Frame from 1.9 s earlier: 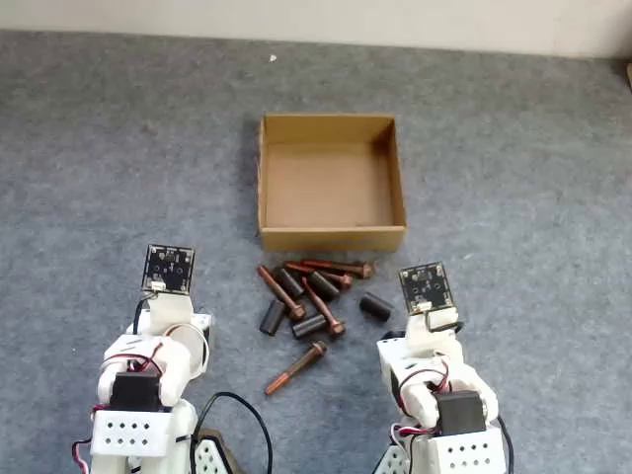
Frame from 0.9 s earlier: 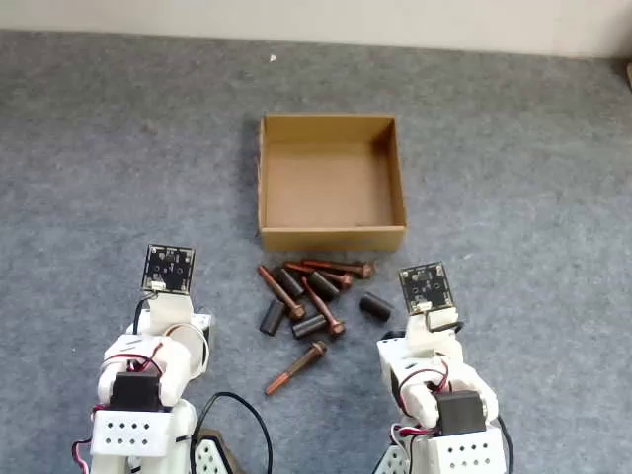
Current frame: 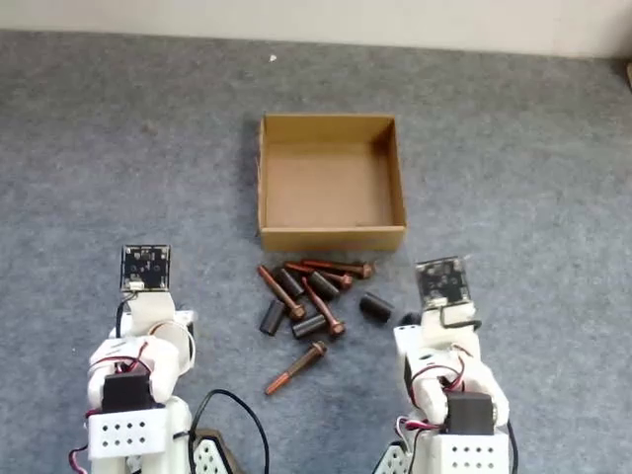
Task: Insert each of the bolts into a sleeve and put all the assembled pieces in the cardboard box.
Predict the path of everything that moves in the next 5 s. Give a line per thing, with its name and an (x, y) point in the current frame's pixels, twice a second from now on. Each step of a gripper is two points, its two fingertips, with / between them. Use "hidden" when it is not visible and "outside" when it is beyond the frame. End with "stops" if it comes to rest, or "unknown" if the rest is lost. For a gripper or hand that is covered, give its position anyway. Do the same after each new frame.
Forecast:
copper bolt: (296, 367) (296, 368) (296, 369) (296, 369) (296, 369) (296, 369) (296, 369) (300, 369) (305, 369) hidden (241, 236)
black sleeve: (375, 306) hidden hidden hidden hidden hidden hidden hidden hidden hidden (381, 257)
left gripper: (164, 326)/(174, 327) (157, 323)/(178, 329) (151, 319)/(182, 332) (148, 318)/(184, 333) (161, 309)/(194, 333) (204, 307)/(233, 341) (253, 329)/(277, 361) (286, 350)/(303, 374) (284, 342)/(293, 353) (257, 292)/(268, 299) (238, 242)/(255, 245)
right gripper: (405, 322)/(417, 318) (386, 320)/(405, 310) (368, 318)/(393, 302) (363, 312)/(385, 298) (389, 295)/(408, 289) (433, 274)/(452, 276) (446, 271)/(465, 274) (448, 271)/(467, 275) (448, 274)/(466, 278) (427, 274)/(447, 275) (377, 261)/(401, 257)

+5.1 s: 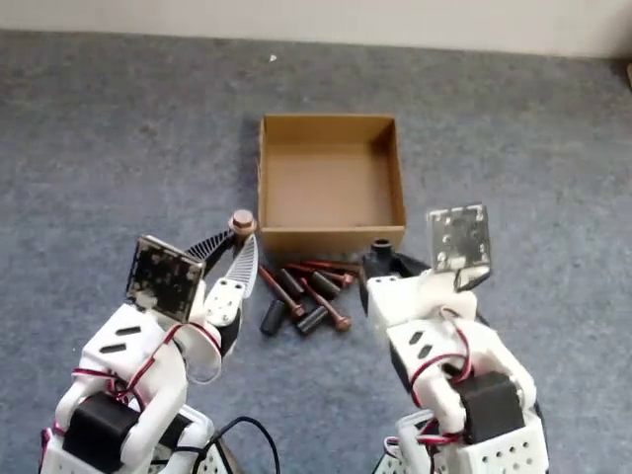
copper bolt: (241, 236) (236, 204) (285, 224) (289, 225) (295, 227) (301, 241) (310, 254) (327, 264) (350, 266) (354, 239) (353, 208)
black sleeve: (381, 257) (305, 272) hidden hidden hidden (304, 261) (310, 260) (327, 266) (351, 265) (355, 237) (353, 204)
left gripper: (234, 232)/(253, 234) (228, 196)/(250, 195) (276, 218)/(299, 220) (281, 218)/(303, 220) (287, 217)/(309, 220) (291, 228)/(317, 232) (292, 238)/(330, 258) (240, 240)/(276, 249) (181, 261)/(212, 264) (168, 277)/(198, 280) (166, 286)/(196, 290)
right gripper: (367, 259)/(392, 254) (292, 274)/(316, 262) (284, 271)/(303, 258) (288, 267)/(307, 253) (292, 264)/(312, 251) (298, 262)/(319, 248) (303, 258)/(325, 244) (316, 265)/(340, 254) (338, 265)/(362, 258) (343, 239)/(366, 233) (342, 209)/(364, 203)

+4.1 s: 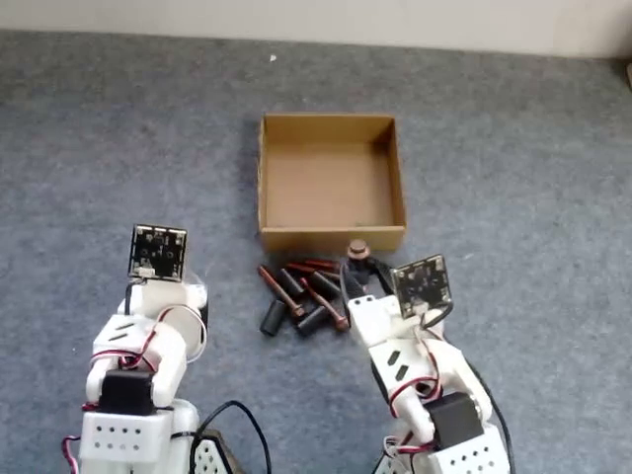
copper bolt: (355, 265) (354, 233) (352, 201) hidden hidden hidden hidden (359, 206) stops
black sleeve: (357, 264) (354, 230) (352, 197) hidden hidden hidden hidden (359, 203) stops
left gripper: (170, 269)/(199, 272) (168, 278)/(197, 282) (166, 288)/(195, 292) (165, 292)/(195, 296) (165, 292)/(195, 296) (161, 292)/(190, 295) stops
right gripper: (344, 264)/(367, 257) (343, 233)/(365, 227) (342, 203)/(363, 198) (347, 199)/(369, 195) (346, 211)/(374, 206) (328, 272)/(356, 262) (315, 293)/(342, 281) (306, 299)/(332, 285) (308, 291)/(333, 277) (306, 288)/(333, 272) (306, 286)/(332, 269)

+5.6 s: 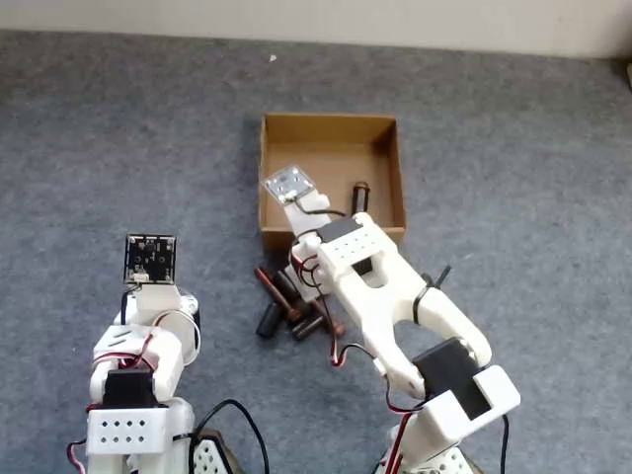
black sleeve: (308, 326) (302, 331) (301, 331) (300, 331) (300, 332) (298, 333) (297, 334) (297, 334) (297, 334) hidden hidden
left gripper: (160, 292)/(189, 294) (160, 292)/(189, 294) (160, 292)/(189, 294) (160, 292)/(189, 294) (160, 292)/(189, 294) (160, 292)/(189, 294) (159, 287)/(189, 299) (154, 273)/(188, 300) (224, 282)/(235, 323) (279, 307)/(281, 346) (299, 302)/(299, 336)
right gripper: (309, 285)/(331, 273) (322, 278)/(342, 269) (349, 303)/(375, 291) (333, 299)/(357, 288) (317, 296)/(338, 285) (315, 281)/(335, 272) (376, 285)/(397, 281) (409, 284)/(428, 291) (448, 283)/(464, 296) (461, 287)/(475, 302) (462, 287)/(476, 302)

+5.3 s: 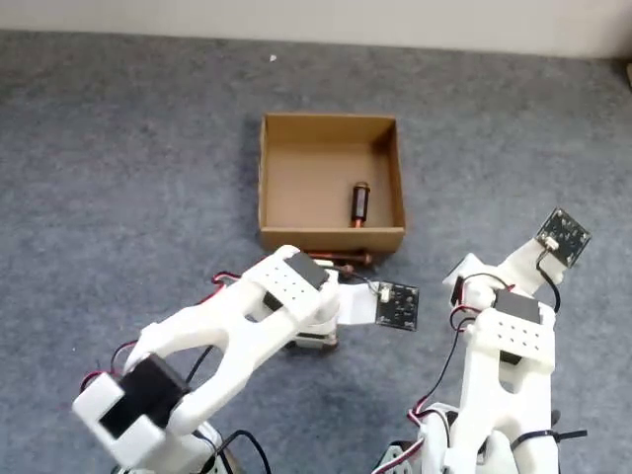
copper bolt: (317, 318) hidden hidden hidden hidden (229, 191) (243, 188) (258, 186) (274, 193) (290, 200) (298, 201)
black sleeve: hidden hidden hidden hidden hidden (379, 239) (339, 247) (299, 256) (303, 254) stops
left gripper: (311, 299)/(310, 330) (318, 308)/(317, 323) (317, 306)/(318, 320) (282, 264)/(289, 274) (247, 223)/(260, 228) (222, 189)/(240, 191) (236, 185)/(256, 185) (250, 181)/(272, 180) (266, 188)/(286, 189) (282, 195)/(301, 198) (290, 196)/(308, 200)
right gripper: (463, 287)/(477, 302) (463, 287)/(477, 302) (463, 287)/(477, 302) (432, 270)/(449, 281) (400, 252)/(421, 260) (368, 240)/(390, 243) (329, 251)/(351, 246) (290, 262)/(311, 249) (293, 259)/(314, 246) stops

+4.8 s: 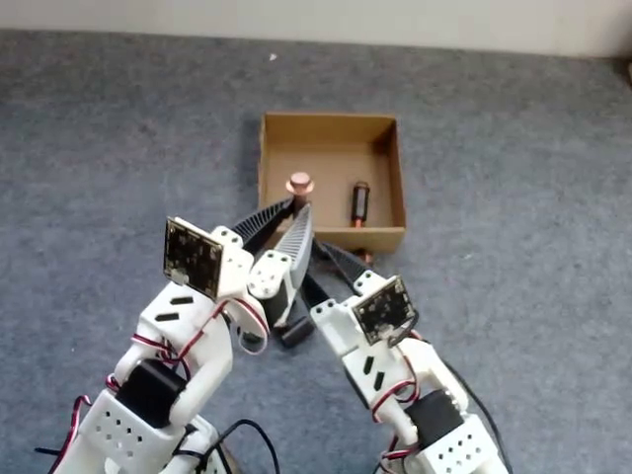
copper bolt: (300, 204) (295, 197) (294, 198) (297, 204) (295, 204) (287, 251) (299, 289) (304, 304) (304, 304) (303, 311) (303, 317)
black sleeve: (308, 251) (301, 254) (295, 258) (299, 257) (326, 245) (321, 240) (341, 243) (384, 240) (443, 233) (452, 231) (460, 229)
black sleeve: (296, 332) (296, 332) (296, 332) (296, 332) (296, 332) (296, 332) (312, 356) (319, 365) stops
left gripper: (292, 199)/(310, 203) (287, 191)/(305, 195) (287, 192)/(304, 196) (290, 199)/(308, 202) (297, 220)/(318, 225) (308, 241)/(335, 255) (265, 234)/(295, 243) (266, 245)/(291, 259) (296, 269)/(311, 293) (307, 266)/(317, 289) (317, 264)/(324, 285)
right gripper: (298, 256)/(318, 242) (292, 259)/(313, 246) (287, 263)/(307, 249) (290, 262)/(311, 248) (313, 251)/(335, 238) (313, 249)/(336, 238) (329, 252)/(353, 242) (372, 246)/(396, 240) (432, 235)/(455, 234) (440, 232)/(463, 233) (448, 229)/(471, 231)

